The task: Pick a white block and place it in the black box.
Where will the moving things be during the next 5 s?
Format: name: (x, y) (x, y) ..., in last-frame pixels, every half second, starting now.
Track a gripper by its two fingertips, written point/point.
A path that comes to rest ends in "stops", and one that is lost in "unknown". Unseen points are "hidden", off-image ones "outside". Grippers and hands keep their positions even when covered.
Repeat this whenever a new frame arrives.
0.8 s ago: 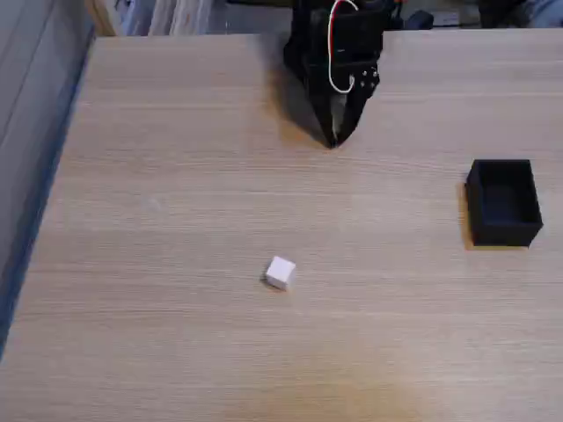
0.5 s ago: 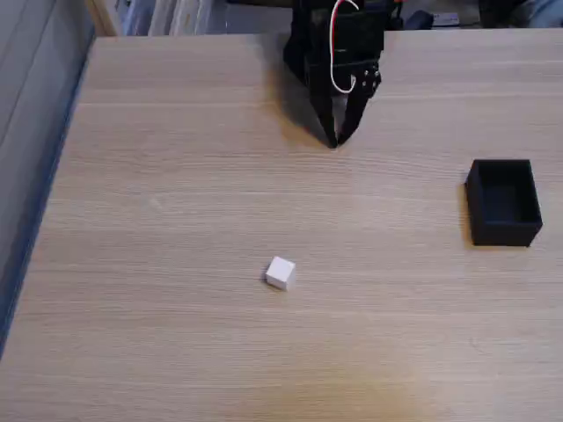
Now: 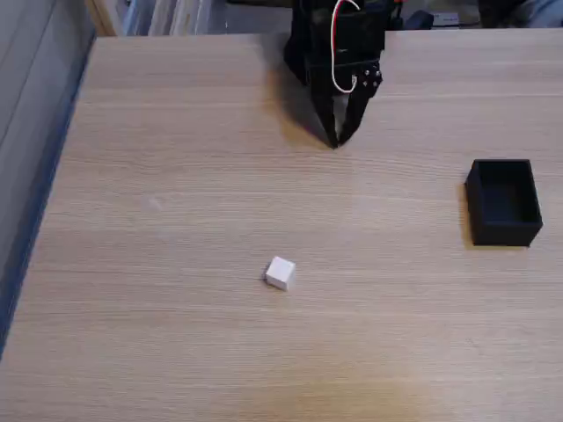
gripper: (339, 144)/(339, 144) (339, 144)/(339, 144) (339, 144)/(339, 144) (345, 138)/(345, 138) (338, 157)/(351, 157) (324, 178)/(363, 186) (301, 211)/(341, 225) (284, 236)/(324, 251) (272, 259)/(312, 275) (266, 272)/(305, 289) (262, 274)/(293, 287)

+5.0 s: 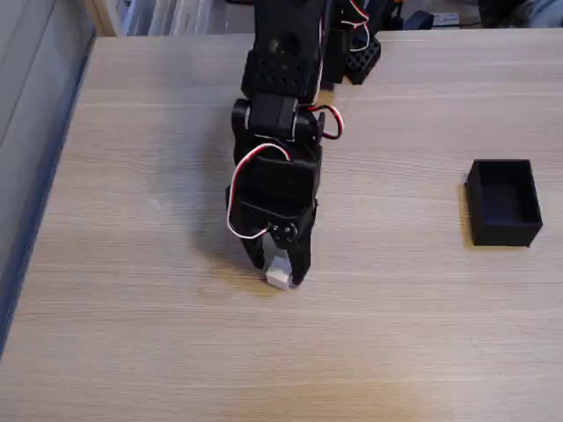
white block: (281, 273) (284, 255) (313, 223) (426, 155) (493, 144) (514, 175) (509, 193) (503, 212) (501, 219) stops
gripper: (262, 274)/(293, 287) (268, 275)/(282, 280) (301, 226)/(317, 227) (436, 152)/(451, 146) (487, 157)/(499, 149) (505, 187)/(518, 179) (499, 197)/(520, 186) (408, 181)/(408, 181) (335, 158)/(335, 158) (330, 152)/(330, 152) (331, 145)/(331, 145)

